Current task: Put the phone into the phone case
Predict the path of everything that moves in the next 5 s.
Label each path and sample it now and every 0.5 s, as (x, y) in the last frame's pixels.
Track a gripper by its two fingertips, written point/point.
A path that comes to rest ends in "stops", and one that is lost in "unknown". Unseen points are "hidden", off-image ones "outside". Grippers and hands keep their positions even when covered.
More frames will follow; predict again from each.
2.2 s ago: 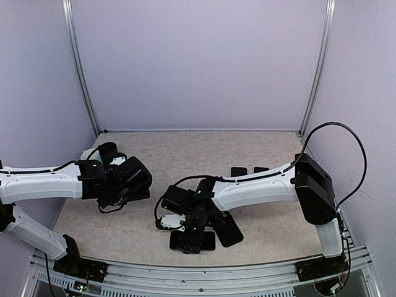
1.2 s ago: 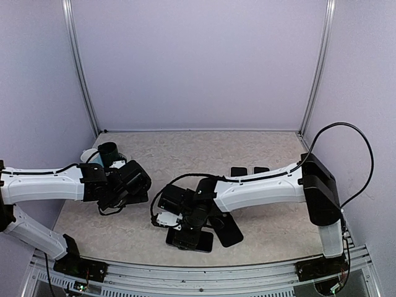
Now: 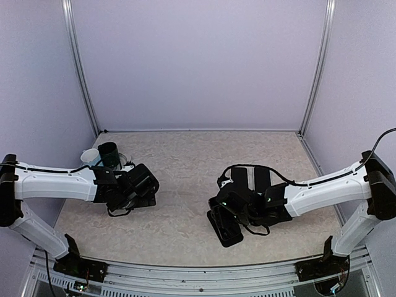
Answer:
black phone: (224, 217) (224, 221) (224, 223) (225, 225) (225, 226) (224, 226) (222, 226) (222, 226) (222, 222) (222, 217) (222, 212)
black phone case: (225, 227) (225, 227) (225, 227) (225, 227) (225, 227) (224, 227) (222, 227) (222, 227) (222, 223) (222, 217) (222, 212)
robot's left gripper: (124, 198)/(150, 195) (125, 198)/(151, 195) (125, 198)/(151, 195) (125, 198)/(151, 195) (125, 198)/(151, 196) (125, 199)/(151, 196) (125, 199)/(150, 196) (130, 198)/(157, 196) (181, 193)/(203, 190) (205, 206)/(215, 204) (215, 206)/(218, 205)
robot's right gripper: (213, 214)/(231, 208) (215, 219)/(233, 213) (213, 220)/(231, 214) (212, 223)/(230, 216) (210, 224)/(232, 216) (211, 235)/(235, 223) (214, 235)/(231, 225) (214, 235)/(230, 225) (212, 230)/(228, 219) (213, 224)/(229, 213) (213, 220)/(229, 210)

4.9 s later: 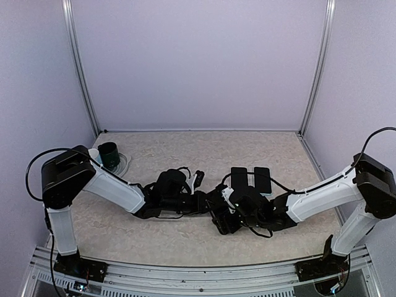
black phone: (222, 212) (222, 209) (215, 209) (215, 209) (215, 210) (215, 210) (217, 212) (217, 212) (215, 210) (218, 205) (222, 201)
black phone case: (222, 213) (222, 210) (215, 210) (215, 210) (215, 210) (215, 211) (217, 212) (217, 212) (215, 210) (218, 206) (222, 201)
robot's left gripper: (215, 206)/(218, 206) (218, 203)/(221, 205) (211, 206)/(214, 210) (212, 206)/(215, 211) (212, 207)/(214, 211) (204, 198)/(213, 212) (213, 198)/(216, 204) (213, 203)/(216, 209) (212, 204)/(214, 206) (216, 200)/(217, 202) (212, 189)/(219, 204)
robot's right gripper: (214, 220)/(229, 210) (215, 221)/(232, 206) (234, 216)/(234, 192) (227, 211)/(224, 187) (222, 203)/(221, 201) (223, 203)/(223, 201) (224, 204)/(224, 202) (225, 204)/(225, 202) (228, 211)/(223, 196) (226, 211)/(222, 197) (225, 207)/(224, 204)

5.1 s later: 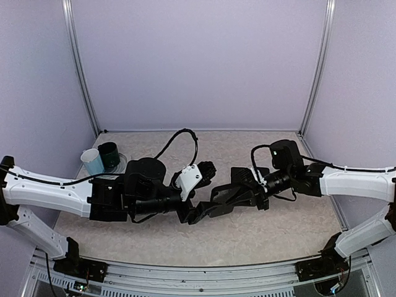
black phone: (223, 200) (230, 188) (232, 187) (233, 185) (235, 184) (236, 189) (234, 192) (232, 196) stops
black phone case: (223, 200) (230, 188) (232, 187) (233, 185) (235, 184) (236, 189) (234, 192) (232, 196) stops
robot's left gripper: (210, 184)/(220, 205) (215, 196)/(221, 207) (221, 201)/(223, 206) (218, 199)/(219, 201) (219, 199)/(221, 202) (219, 202)/(221, 205) (218, 200)/(223, 211) (221, 171)/(230, 186) (228, 178)/(235, 191) (233, 190)/(235, 193) (228, 185)/(230, 188)
robot's right gripper: (227, 204)/(226, 201) (234, 193)/(233, 190) (236, 194)/(235, 191) (238, 191)/(236, 188) (240, 205)/(233, 186) (239, 210)/(231, 190) (235, 202)/(233, 199) (233, 207)/(232, 204) (233, 208)/(232, 206) (234, 209)/(232, 205) (234, 217)/(229, 206)

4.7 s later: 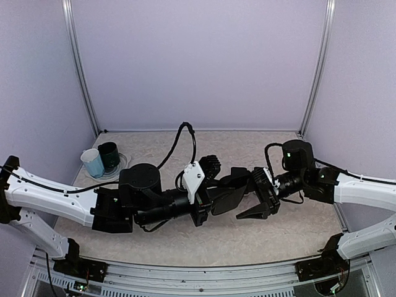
black phone: (229, 195) (230, 197) (234, 197) (235, 195) (234, 193) (233, 193) (231, 194) (230, 196) (225, 183) (223, 175) (220, 171)
black phone case: (229, 195) (230, 197) (234, 197) (235, 195) (234, 193) (233, 193) (231, 194) (230, 196) (225, 183) (223, 175) (220, 171)
robot's left gripper: (231, 186)/(233, 189) (228, 188)/(229, 191) (216, 179)/(228, 200) (219, 207)/(223, 215) (223, 211)/(224, 214) (220, 211)/(222, 214) (216, 199)/(225, 216) (220, 187)/(223, 192) (211, 174)/(227, 196) (216, 188)/(222, 199) (215, 186)/(223, 198)
robot's right gripper: (237, 218)/(228, 196) (231, 213)/(231, 211) (235, 212)/(234, 209) (236, 211)/(234, 209) (235, 209)/(234, 206) (236, 207)/(231, 193) (234, 200)/(233, 197) (232, 202)/(231, 199) (230, 195)/(229, 193) (227, 179)/(226, 177) (226, 180)/(225, 178)

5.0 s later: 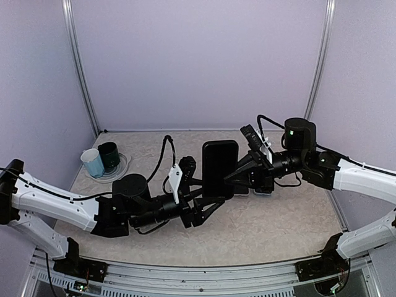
black phone: (220, 170) (219, 167) (223, 171) (226, 174) (220, 163) (206, 174) (204, 176) (201, 177) (198, 176) (193, 177) (188, 178)
black phone case: (220, 170) (219, 167) (223, 171) (226, 174) (220, 163) (206, 174) (204, 176) (201, 177) (198, 176) (193, 177) (188, 178)
robot's left gripper: (213, 184)/(223, 199) (197, 183)/(206, 198) (209, 197)/(212, 210) (217, 200)/(217, 202) (186, 167)/(209, 185) (151, 166)/(177, 171) (153, 183)/(176, 187) (170, 194)/(185, 201) (178, 176)/(184, 189) (183, 178)/(187, 184) (188, 179)/(189, 181)
robot's right gripper: (225, 179)/(224, 177) (223, 176)/(223, 174) (232, 187)/(231, 185) (230, 183)/(229, 181) (226, 168)/(226, 166) (208, 180)/(210, 180) (201, 181)/(203, 181) (206, 181)/(206, 181) (200, 187)/(199, 186) (196, 187)/(195, 185) (199, 189)/(194, 180)

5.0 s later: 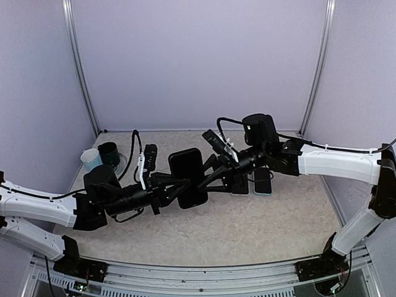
black phone: (188, 178) (190, 177) (194, 181) (196, 179) (203, 167) (204, 163) (208, 158) (209, 158) (210, 158) (210, 160) (207, 161)
black phone case: (188, 178) (190, 177) (194, 181) (196, 179) (203, 167) (204, 163) (208, 158) (209, 158) (210, 158) (210, 160) (207, 161)
robot's left gripper: (188, 179)/(189, 181) (190, 178)/(191, 180) (193, 182)/(194, 184) (195, 178)/(199, 185) (184, 177)/(194, 200) (184, 181)/(191, 203) (192, 185)/(196, 199) (198, 181)/(201, 190) (205, 185)/(205, 186) (199, 176)/(202, 186) (199, 167)/(203, 176)
robot's right gripper: (199, 189)/(194, 180) (208, 210)/(203, 201) (204, 201)/(204, 200) (206, 198)/(206, 196) (212, 188)/(211, 186) (212, 184)/(212, 182) (215, 179)/(215, 177) (217, 180)/(216, 178) stops

